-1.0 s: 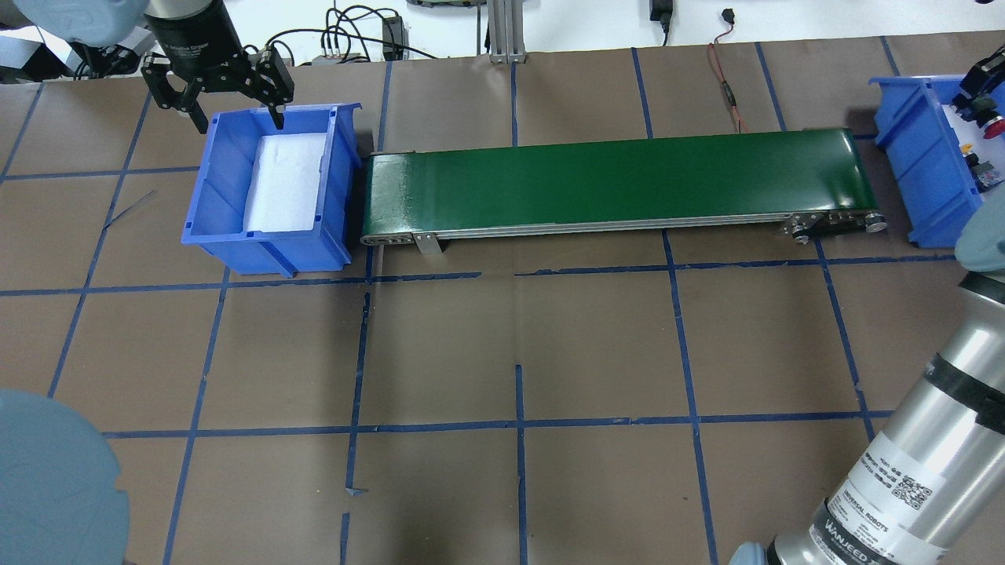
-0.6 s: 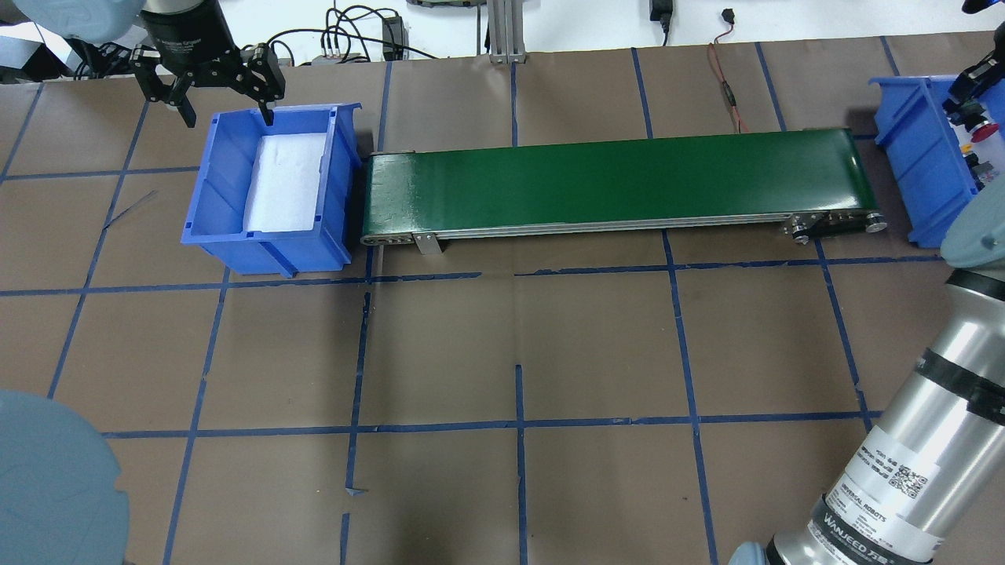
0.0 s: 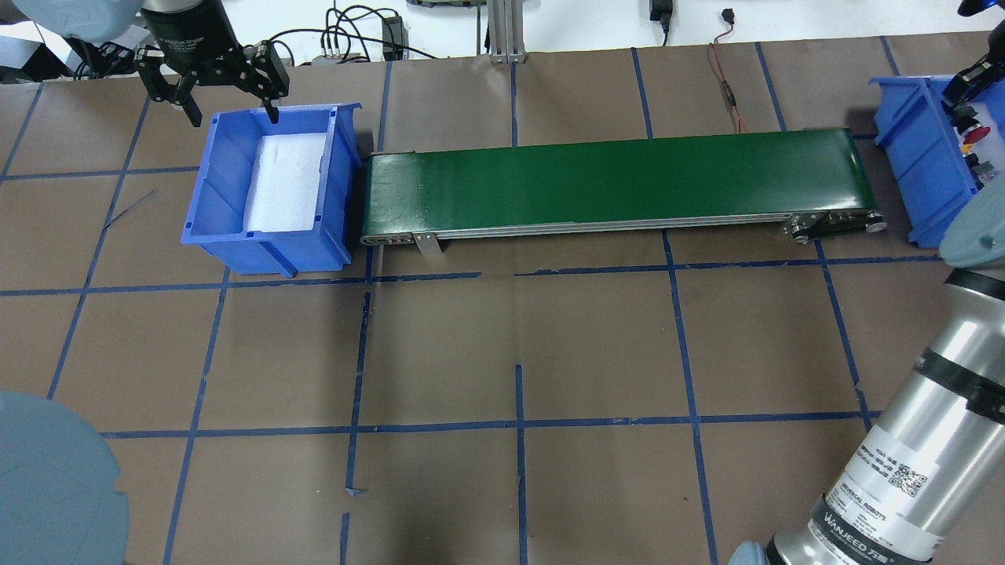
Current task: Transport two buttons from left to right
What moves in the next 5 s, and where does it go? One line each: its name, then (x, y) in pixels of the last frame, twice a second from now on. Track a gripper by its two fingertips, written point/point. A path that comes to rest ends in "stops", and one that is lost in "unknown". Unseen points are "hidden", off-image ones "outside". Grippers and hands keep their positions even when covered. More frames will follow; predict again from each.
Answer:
robot's right gripper: (947, 108)/(965, 99) (947, 109)/(964, 100) (946, 110)/(963, 101) (945, 110)/(963, 101) (944, 110)/(966, 99) (957, 98)/(980, 86) (972, 51)/(999, 36) (885, 0)/outside outside (674, 40)/(730, 28) (680, 125)/(746, 120)

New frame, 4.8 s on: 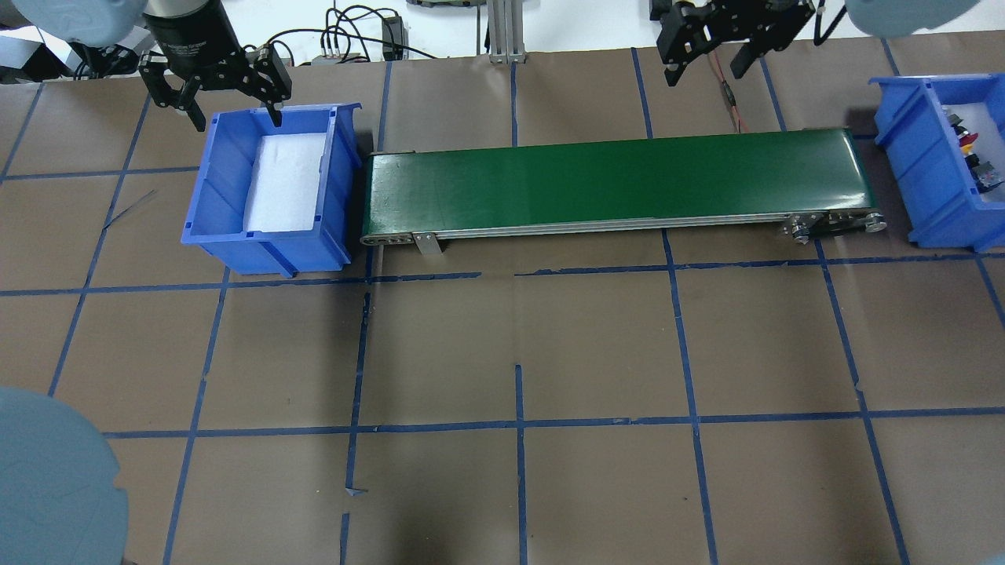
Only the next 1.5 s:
robot's right gripper: (672, 89)/(734, 83) (697, 159)/(766, 153) (717, 169)/(791, 161) (729, 170)/(805, 161)

